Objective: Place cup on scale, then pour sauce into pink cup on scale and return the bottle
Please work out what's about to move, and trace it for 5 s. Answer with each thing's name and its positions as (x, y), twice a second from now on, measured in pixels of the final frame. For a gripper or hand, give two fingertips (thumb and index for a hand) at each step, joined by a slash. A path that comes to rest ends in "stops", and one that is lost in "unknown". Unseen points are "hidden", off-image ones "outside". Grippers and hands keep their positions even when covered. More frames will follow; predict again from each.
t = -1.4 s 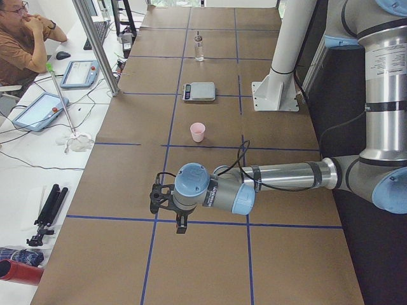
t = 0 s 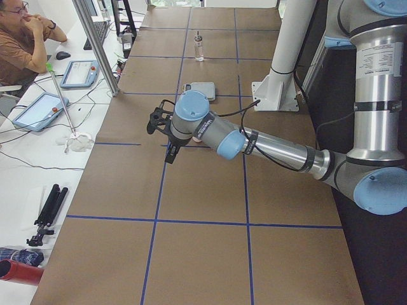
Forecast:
pink cup: (198, 132) (198, 132) (198, 132) (198, 132) (198, 132) (198, 132) (198, 131) (199, 131) (200, 130) (197, 106) (195, 86)
robot's left gripper: (171, 155)/(179, 135) (179, 137)/(185, 120) (187, 135)/(188, 119) (196, 138)/(195, 124) (200, 141)/(200, 127) (199, 140)/(198, 126) (199, 141)/(198, 128) (201, 141)/(200, 130) (201, 136)/(201, 135) (199, 113)/(199, 112) (198, 87)/(198, 86)

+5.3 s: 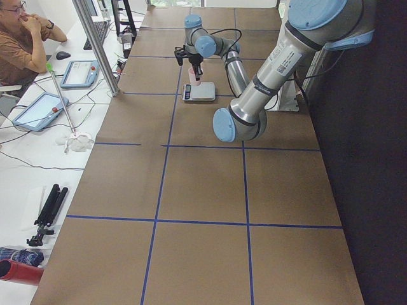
pink cup: (195, 77) (197, 79) (200, 81) stops
robot's left gripper: (199, 80)/(198, 80) (202, 82)/(202, 82) (204, 84)/(204, 84) (204, 85)/(204, 85) (205, 88)/(203, 84) (210, 88)/(206, 78) (211, 83)/(209, 71) (195, 88)/(196, 76) (183, 93)/(186, 81) (178, 98)/(183, 86) (178, 99)/(182, 87)
robot's right gripper: outside outside outside outside outside outside outside (207, 6)/(209, 3) (210, 25)/(211, 20) (211, 38)/(210, 33) (211, 46)/(209, 39)

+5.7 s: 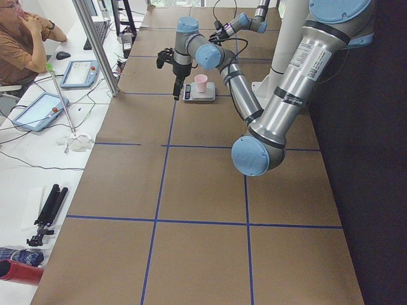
human hand on the left: (20, 20)/(18, 16) (23, 20)/(23, 16) (26, 20)/(28, 15) (30, 19)/(34, 16) (34, 19)/(40, 17) stops
human hand on the right: (25, 16)/(24, 17) (27, 16)/(25, 17) (29, 16)/(27, 18) (33, 16)/(30, 18) stops
robot's left gripper: (177, 100)/(181, 88) (177, 100)/(181, 88) (176, 101)/(181, 89) (176, 101)/(181, 89) (176, 101)/(180, 89) (176, 101)/(181, 89) (176, 101)/(181, 89) (177, 100)/(181, 88) (176, 100)/(181, 88) (174, 102)/(179, 90) (162, 119)/(171, 108)
robot's right gripper: (208, 51)/(206, 44) (206, 50)/(205, 43) (205, 52)/(204, 45) (203, 52)/(201, 45) (200, 54)/(198, 47) (198, 54)/(197, 47) (197, 54)/(196, 47) (196, 54)/(195, 47) (193, 51)/(192, 46) (191, 45)/(189, 39) (189, 42)/(187, 35)

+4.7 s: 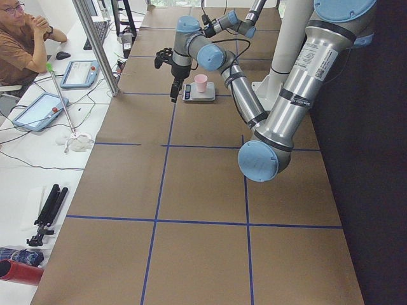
clear glass sauce bottle: hidden (190, 35) (191, 34) (193, 32) (195, 41) (196, 47) (196, 51) (197, 54) stops
human hand on the left: (34, 20)/(41, 19) (34, 20)/(41, 19) (32, 21)/(36, 17) (29, 21)/(28, 15) (27, 21)/(25, 15) stops
robot's left gripper: (170, 107)/(177, 95) (157, 132)/(168, 120) (148, 179)/(163, 164) (151, 201)/(166, 184) (152, 204)/(167, 187) (152, 205)/(166, 188) (151, 205)/(166, 188) stops
robot's right gripper: (190, 43)/(189, 37) (188, 41)/(186, 33) (186, 40)/(184, 31) (188, 41)/(186, 31) (190, 49)/(189, 39) (191, 52)/(190, 42) (191, 55)/(190, 45) (192, 55)/(190, 46) (191, 56)/(190, 48) (191, 57)/(190, 49) (190, 54)/(190, 47)

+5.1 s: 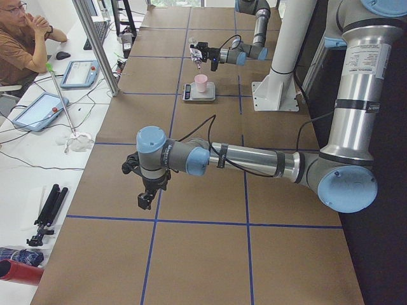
clear glass sauce bottle: (196, 55) (196, 54) (197, 53) (197, 52) (198, 52) (199, 53) (199, 52) (199, 50) (199, 48) (198, 44) (198, 41)
robot's left gripper: (149, 208)/(164, 190) (149, 208)/(163, 191) (149, 209)/(163, 191) (148, 208)/(163, 190) (147, 206)/(161, 189) (146, 205)/(161, 188) (146, 204)/(161, 187) (145, 203)/(160, 186) (144, 201)/(159, 184) (142, 197)/(157, 181) (140, 193)/(156, 177)
robot's right gripper: (190, 53)/(190, 46) (190, 51)/(190, 45) (190, 49)/(190, 43) (192, 49)/(191, 42) (192, 51)/(192, 42) (192, 54)/(191, 44) (192, 56)/(191, 46) (192, 57)/(192, 46) (195, 52)/(194, 42) (194, 48)/(193, 40) (194, 45)/(193, 39)

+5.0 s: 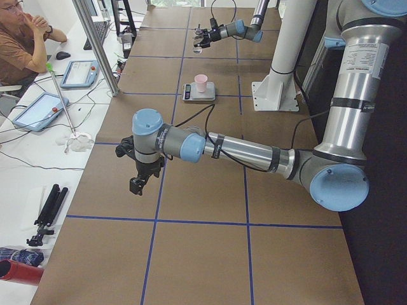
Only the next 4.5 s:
human hand on the left: (26, 20)/(24, 14) (26, 20)/(24, 14) (27, 20)/(26, 15) (30, 20)/(29, 15) (32, 20)/(33, 15) (33, 20)/(35, 14) (33, 19)/(34, 11) (34, 18)/(33, 9) (35, 15)/(32, 6) (36, 12)/(31, 3)
human hand on the right: (34, 18)/(32, 20) (34, 18)/(32, 20) (35, 18)/(33, 20) (36, 18)/(34, 18) (37, 17)/(35, 17) (38, 17)/(37, 15) (38, 16)/(38, 10) (39, 14)/(40, 6) (39, 12)/(39, 3) (39, 10)/(39, 0)

